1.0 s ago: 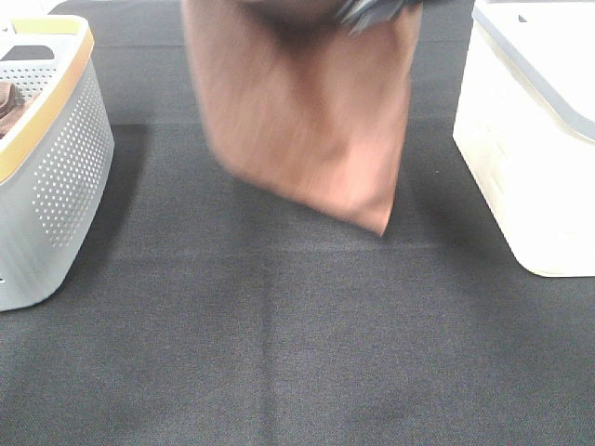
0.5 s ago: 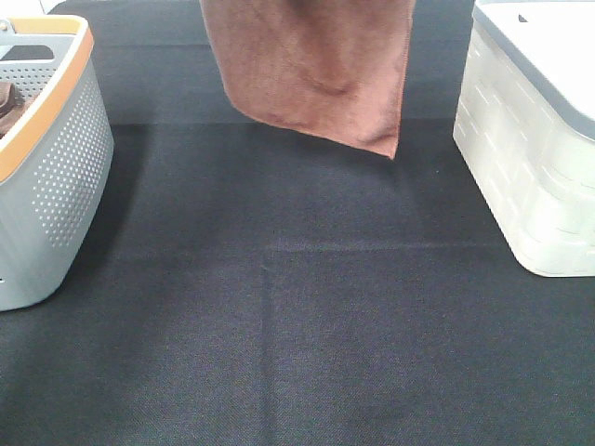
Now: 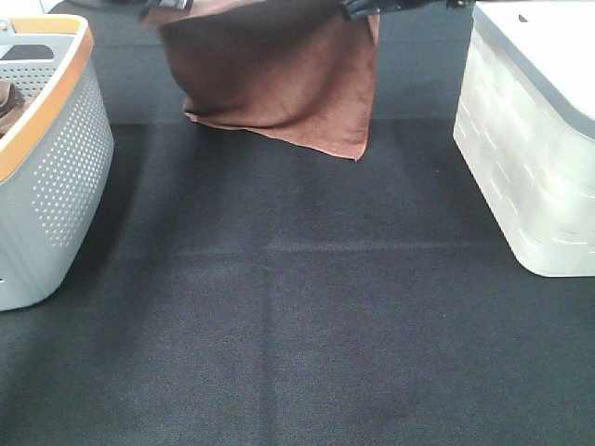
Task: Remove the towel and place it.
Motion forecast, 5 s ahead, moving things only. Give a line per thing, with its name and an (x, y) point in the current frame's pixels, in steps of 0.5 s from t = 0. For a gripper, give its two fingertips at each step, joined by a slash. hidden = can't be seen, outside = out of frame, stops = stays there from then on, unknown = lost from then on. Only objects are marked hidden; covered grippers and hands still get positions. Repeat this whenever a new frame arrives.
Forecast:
brown towel: (278, 71) (272, 122) (266, 168) (263, 203) (261, 235) (264, 261) (266, 278) stops
left gripper: (144, 15)/(151, 17) (138, 97)/(145, 98) (128, 173)/(135, 173) (112, 237)/(119, 238) (98, 294)/(104, 295) (108, 324)/(107, 312) (116, 279)/(109, 255) outside outside outside outside
right gripper: (348, 13)/(353, 18) (370, 100)/(376, 105) (388, 181)/(394, 187) (397, 254)/(404, 260) (413, 318)/(420, 324) (418, 357)/(452, 353) (426, 384)/(494, 367) (530, 357)/(565, 349) outside outside outside

